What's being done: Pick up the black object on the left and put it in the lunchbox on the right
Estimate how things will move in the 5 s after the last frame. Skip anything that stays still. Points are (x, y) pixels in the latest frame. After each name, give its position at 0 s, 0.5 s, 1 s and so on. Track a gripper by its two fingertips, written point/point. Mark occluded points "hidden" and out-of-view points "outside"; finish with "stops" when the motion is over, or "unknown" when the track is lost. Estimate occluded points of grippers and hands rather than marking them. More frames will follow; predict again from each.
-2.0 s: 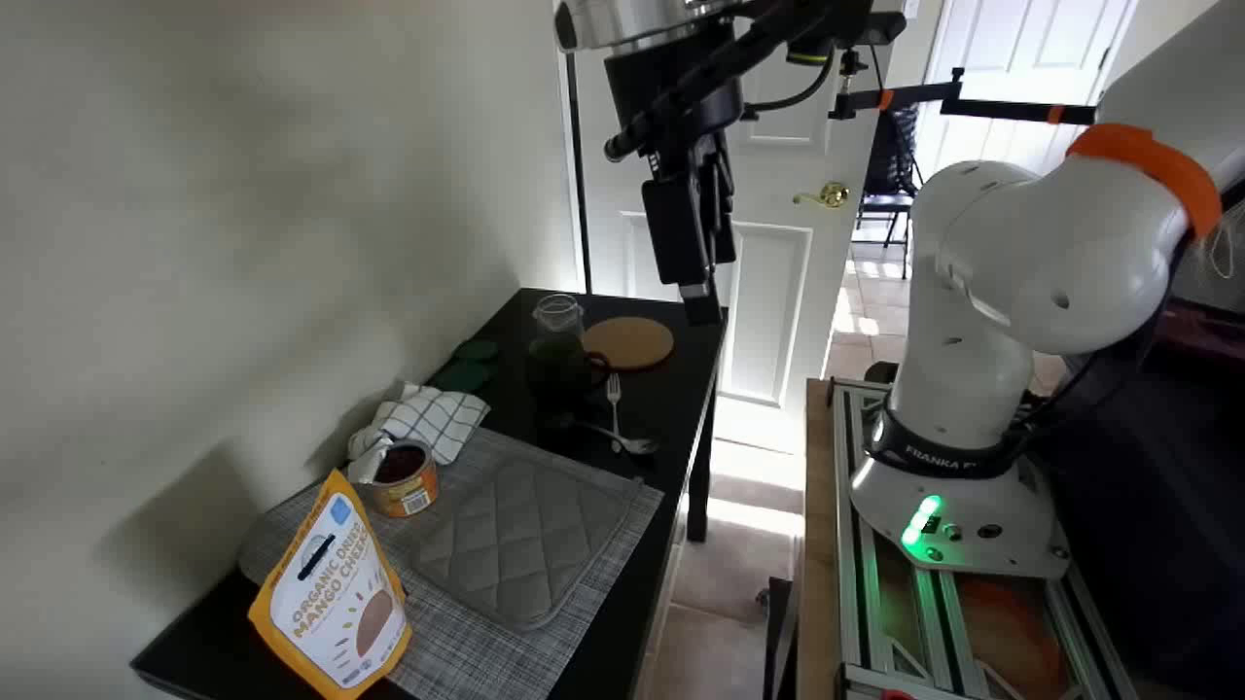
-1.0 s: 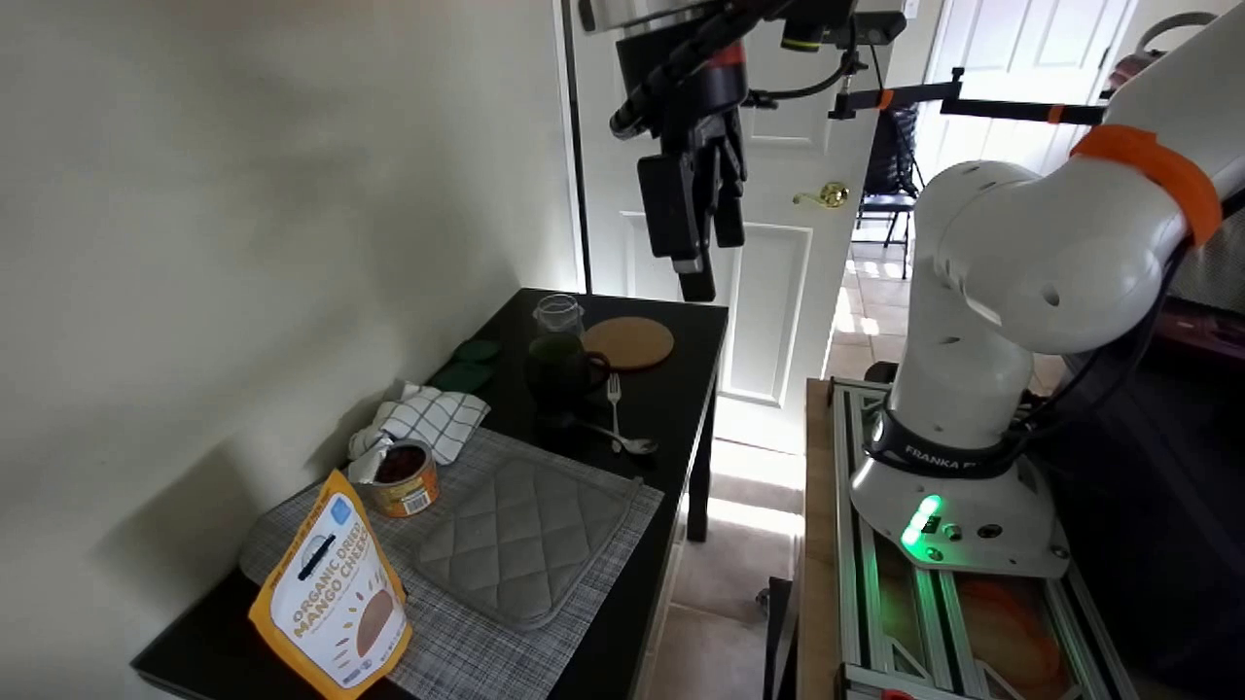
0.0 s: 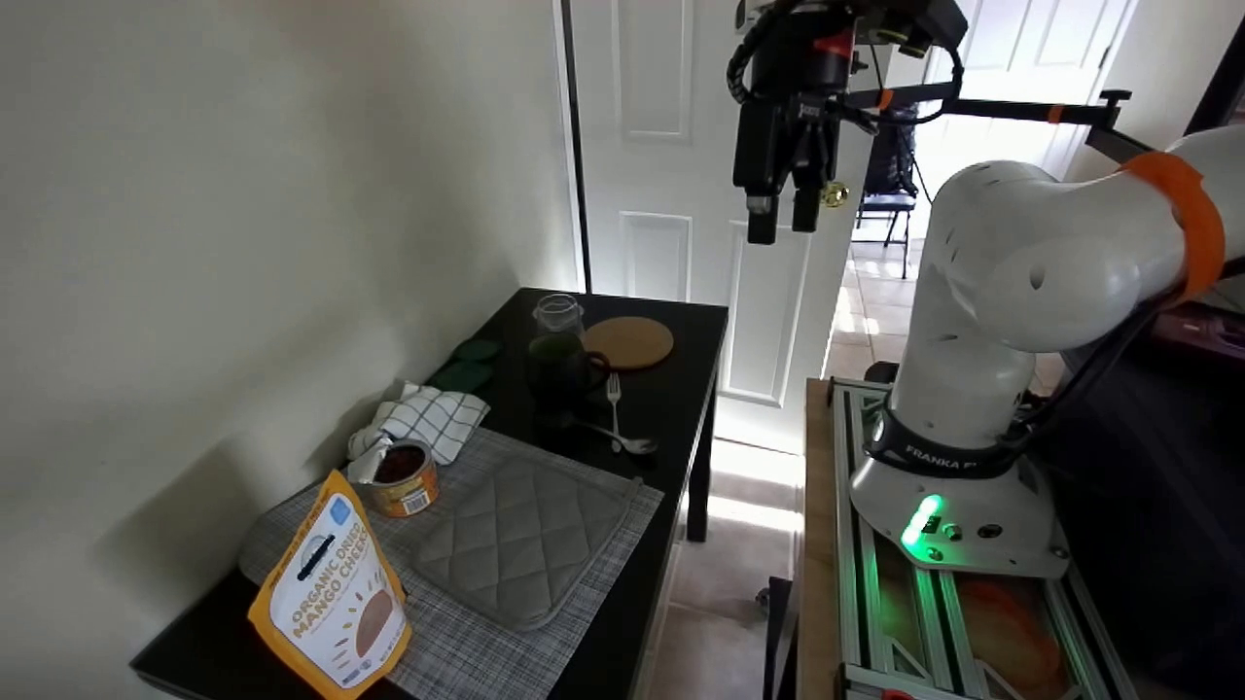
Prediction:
gripper: (799, 234)/(760, 247) (799, 234)/(760, 247) (757, 213)/(721, 220) (667, 203)/(649, 210) (641, 225)/(626, 231) (600, 232)/(586, 247) (549, 312)/(529, 345) (568, 358)/(542, 390) (588, 370)/(555, 404) (583, 382)/(549, 416) (564, 396)/(526, 430)

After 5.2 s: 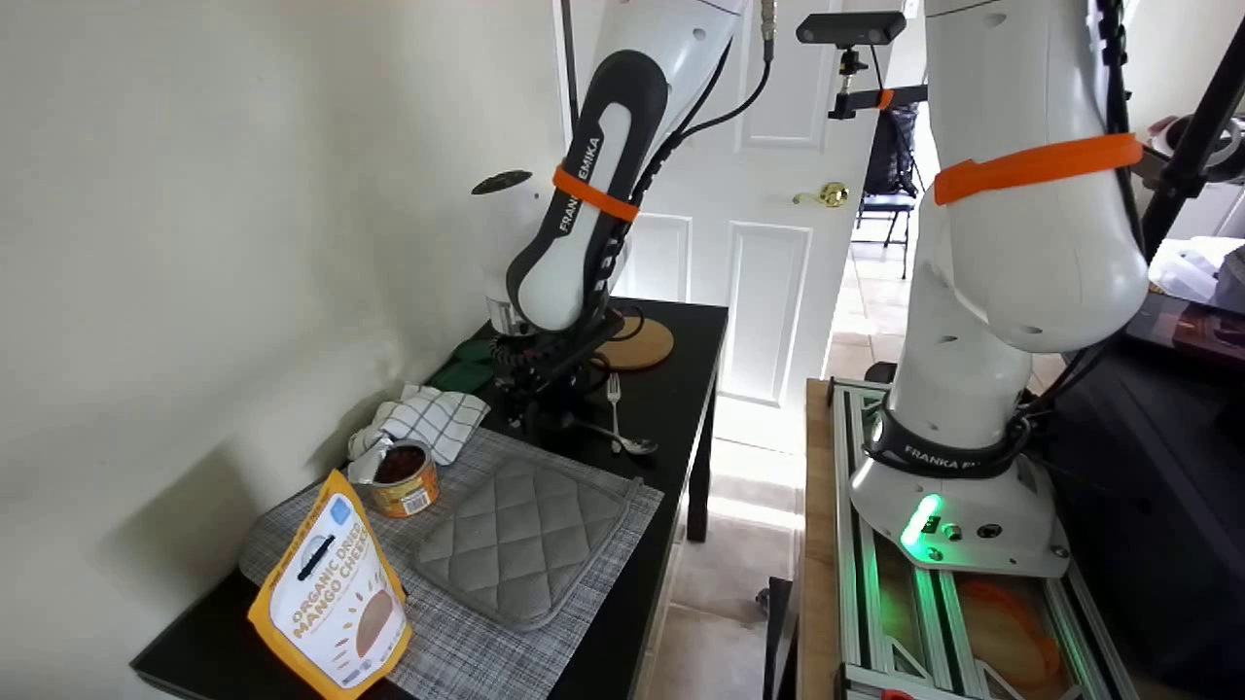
small black object: (552, 422) (552, 422) (551, 422) (536, 411) (514, 331) (528, 304) (543, 278) (557, 252) (558, 243) stops
gripper: (565, 400)/(524, 434) (571, 409)/(529, 442) (567, 421)/(545, 438) (540, 414)/(520, 430) (525, 322)/(502, 334) (540, 298)/(517, 307) (564, 271)/(541, 276) (568, 255)/(545, 255) (567, 246)/(545, 245) (573, 236)/(552, 234) (558, 246)/(538, 245)

